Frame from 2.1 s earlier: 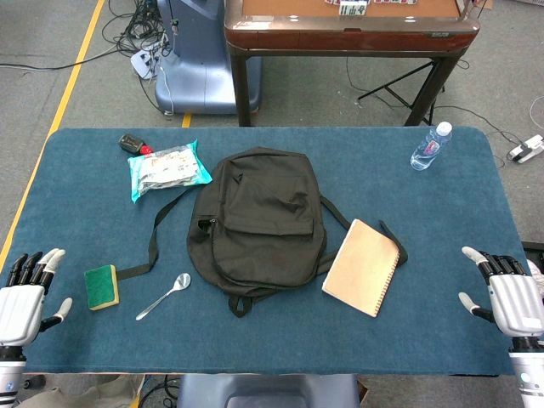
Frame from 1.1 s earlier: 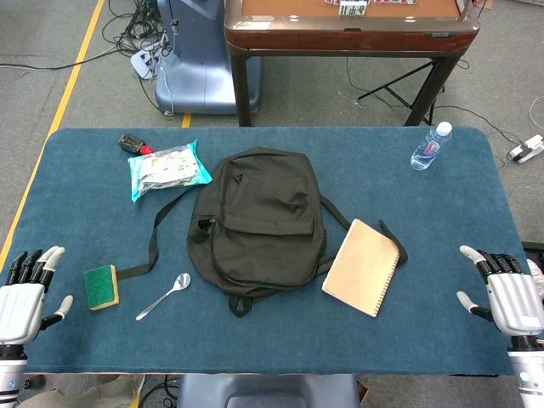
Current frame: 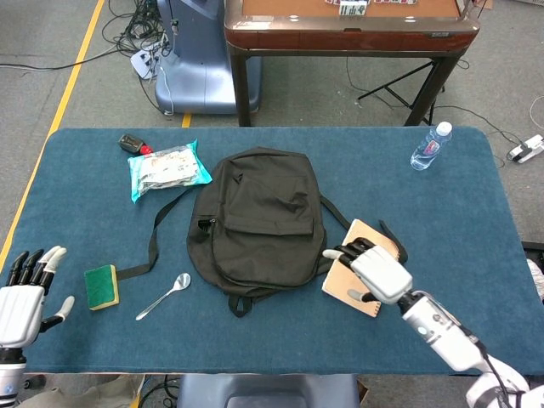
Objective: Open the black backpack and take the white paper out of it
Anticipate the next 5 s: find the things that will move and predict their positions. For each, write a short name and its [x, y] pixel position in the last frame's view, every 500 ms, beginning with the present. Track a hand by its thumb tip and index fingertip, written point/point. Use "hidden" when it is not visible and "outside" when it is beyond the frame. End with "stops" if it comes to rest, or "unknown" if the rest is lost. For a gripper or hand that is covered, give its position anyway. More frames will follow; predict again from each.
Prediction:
left robot hand: [72, 298]/[65, 249] [69, 300]/[61, 251] [67, 301]/[60, 252] [69, 300]/[61, 251] [70, 297]/[63, 249] [87, 289]/[85, 242] [128, 269]/[135, 228] [220, 259]/[235, 238] [245, 258]/[263, 236] [233, 259]/[260, 225] [232, 263]/[258, 228]
right robot hand: [349, 292]/[324, 253] [299, 289]/[271, 254] [279, 281]/[254, 248] [274, 271]/[253, 242] [269, 252]/[258, 234] [272, 235]/[266, 222] [277, 214]/[275, 198] [286, 203]/[287, 185] [286, 207]/[288, 190] [287, 210]/[288, 193] [287, 211]/[289, 195]

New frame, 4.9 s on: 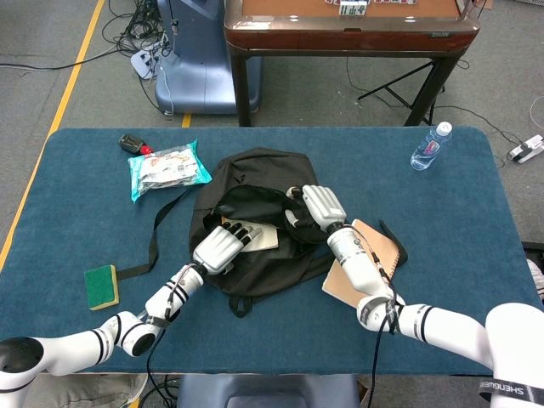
white paper pad with yellow edge: [249, 231] [249, 231] [250, 227] [251, 227] [251, 225] [250, 220] [245, 219] [233, 220] [174, 202] [159, 190] [192, 190]
left robot hand: [232, 265]/[259, 229] [234, 253]/[252, 222] [236, 248]/[250, 218] [237, 248]/[250, 221] [238, 243]/[249, 218] [240, 230]/[245, 212] [233, 225]/[237, 212] [217, 222]/[219, 212] [149, 212]/[150, 202] [141, 200]/[140, 187] [186, 196]/[186, 181]
right robot hand: [287, 212]/[289, 195] [288, 211]/[290, 195] [290, 211]/[293, 195] [290, 211]/[292, 194] [289, 210]/[292, 193] [292, 202]/[296, 185] [292, 203]/[296, 186] [292, 209]/[296, 191] [283, 244]/[273, 221] [291, 265]/[273, 220] [335, 245]/[325, 191]

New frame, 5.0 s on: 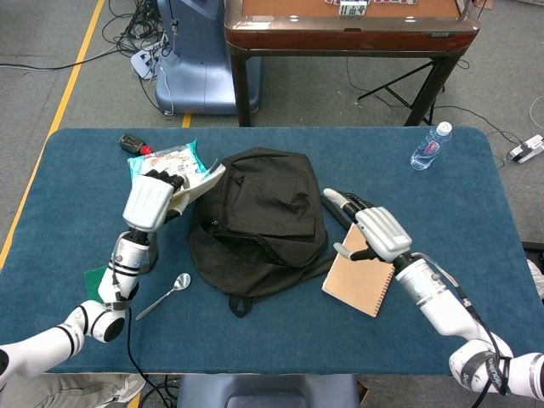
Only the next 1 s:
white paper pad with yellow edge: [192, 190] [207, 221] [200, 222]
left robot hand: [186, 196]/[186, 181] [218, 245]/[217, 212] [171, 245]/[166, 198]
right robot hand: [335, 245]/[325, 191] [376, 230]/[373, 178] [406, 238]/[407, 186]

